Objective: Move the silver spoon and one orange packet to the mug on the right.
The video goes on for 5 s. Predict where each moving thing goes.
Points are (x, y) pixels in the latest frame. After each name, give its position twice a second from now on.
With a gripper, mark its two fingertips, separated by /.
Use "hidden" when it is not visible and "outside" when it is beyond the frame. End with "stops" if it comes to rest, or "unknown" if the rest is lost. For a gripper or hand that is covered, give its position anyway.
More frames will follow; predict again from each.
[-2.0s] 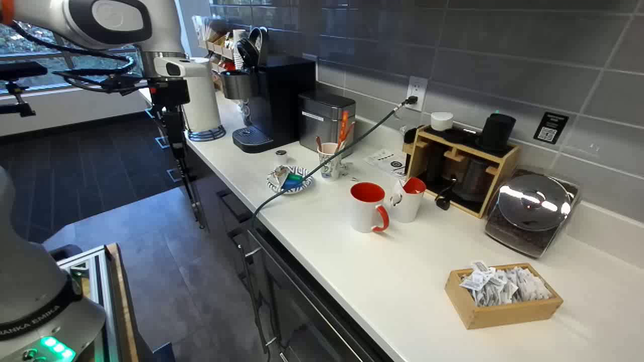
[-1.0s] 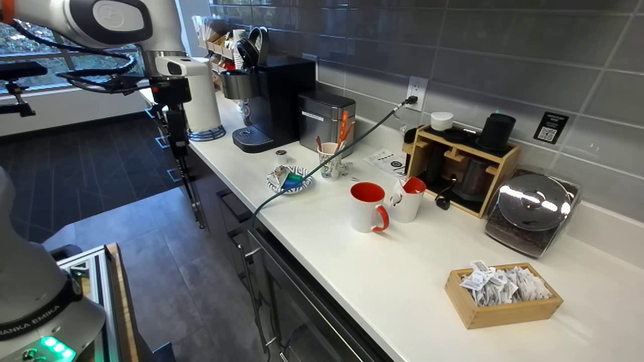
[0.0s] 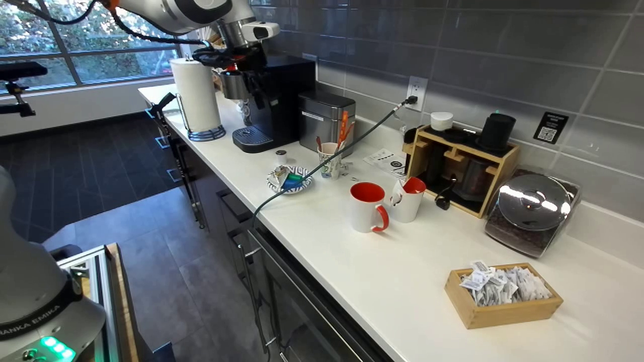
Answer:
gripper: (276, 113)/(263, 109) (279, 113)/(265, 109) (288, 112)/(269, 105) (300, 128)/(277, 118) (308, 128)/(286, 120) (311, 141)/(292, 132) (312, 141)/(294, 134) (318, 139)/(301, 133) (317, 139)/(309, 136) (317, 139)/(316, 138) (317, 130)/(317, 130)

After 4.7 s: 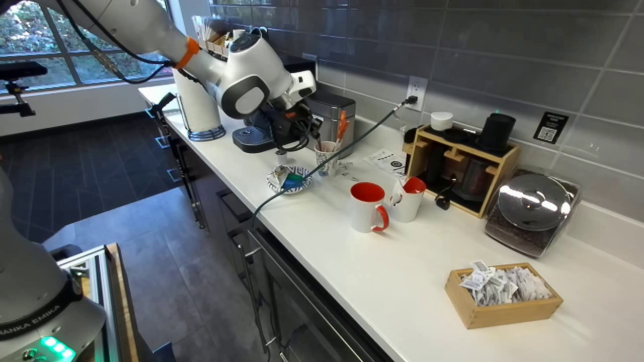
silver spoon: (322, 154) (326, 142) (321, 130) (315, 118) (329, 119) (346, 141) (363, 163) (371, 184) (368, 198) (368, 205) (368, 207)
gripper: (317, 137)/(316, 137) (320, 126)/(319, 125) (316, 111)/(315, 111) (304, 94)/(303, 94) (327, 96)/(327, 96) (355, 127)/(354, 127) (371, 148)/(370, 147) (373, 163)/(372, 163) (368, 177)/(368, 176) (374, 165)/(367, 153) (326, 139)/(313, 123)

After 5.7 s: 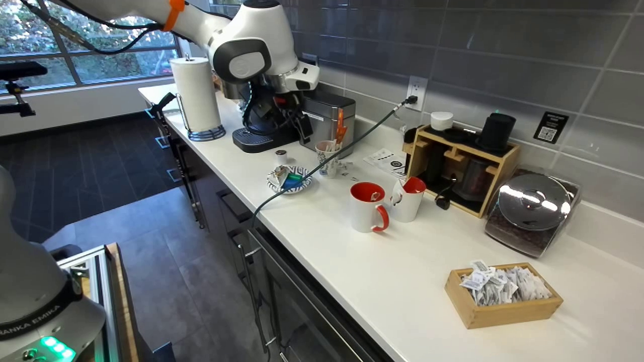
orange packet: (339, 141) (339, 141) (339, 141) (339, 141) (338, 143) (337, 135) (337, 118) (354, 106) (370, 109) (381, 144) (387, 156)
gripper: (307, 142)/(292, 127) (308, 141)/(294, 126) (330, 128)/(315, 114) (345, 135)/(333, 123) (344, 129)/(340, 125) (342, 119)/(341, 118) (340, 92)/(339, 91) (339, 57)/(338, 55) (388, 78)/(387, 76) (393, 120)/(393, 118) (400, 132)/(400, 129)

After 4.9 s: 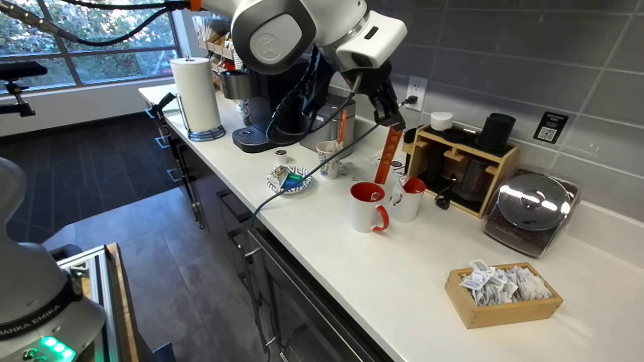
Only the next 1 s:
orange packet: (387, 154) (386, 162) (383, 168)
gripper: (400, 129)/(400, 127) (400, 134)/(399, 132) (394, 141)/(394, 139)

